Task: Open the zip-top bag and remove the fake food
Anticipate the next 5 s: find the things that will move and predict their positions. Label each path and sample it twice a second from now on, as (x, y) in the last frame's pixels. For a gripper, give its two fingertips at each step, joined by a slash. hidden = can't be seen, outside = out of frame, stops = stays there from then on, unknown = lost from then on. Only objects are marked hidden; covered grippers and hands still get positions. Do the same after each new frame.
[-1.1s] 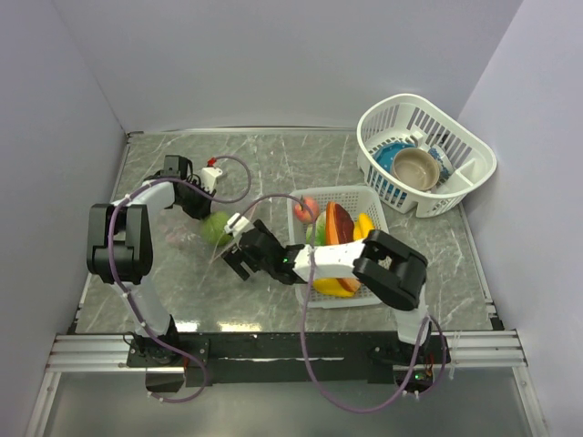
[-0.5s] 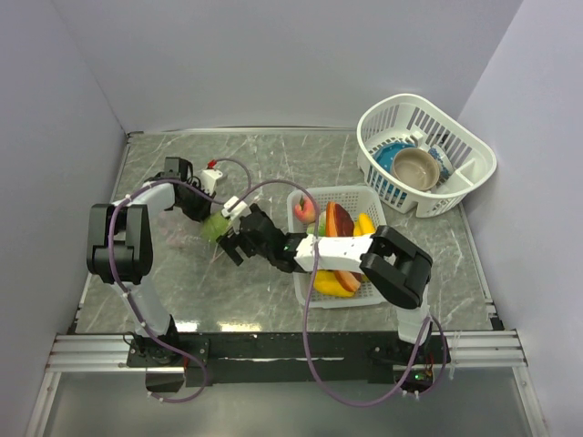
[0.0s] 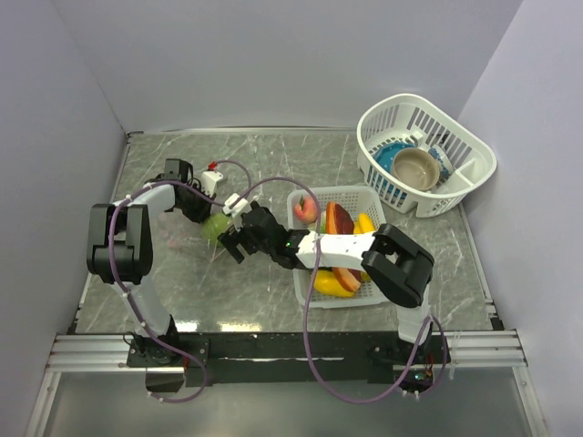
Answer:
green fake cabbage: (216, 228) (216, 228) (216, 228) (216, 228) (216, 228) (216, 228) (218, 229) (231, 243) (253, 230) (322, 212) (342, 213)
clear zip-top bag: (199, 231) (199, 231) (199, 231) (199, 231) (199, 231) (199, 230) (200, 230) (199, 237) (203, 247) (208, 243) (209, 242)
robot's left gripper: (210, 220)/(210, 220) (210, 220)/(210, 220) (210, 220)/(210, 220) (210, 220)/(210, 220) (210, 221)/(210, 221) (211, 219)/(211, 219) (213, 220)/(213, 220) (211, 229)/(211, 229) (205, 230)/(205, 230) (199, 201)/(204, 204) (187, 191)/(212, 206)
robot's right gripper: (230, 246)/(250, 225) (222, 232)/(243, 210) (223, 239)/(243, 219) (225, 242)/(245, 222) (216, 246)/(236, 226) (213, 241)/(233, 222) (218, 237)/(227, 228) (234, 254)/(245, 243) (250, 249)/(264, 236) (324, 222)/(344, 216) (337, 225)/(369, 227)

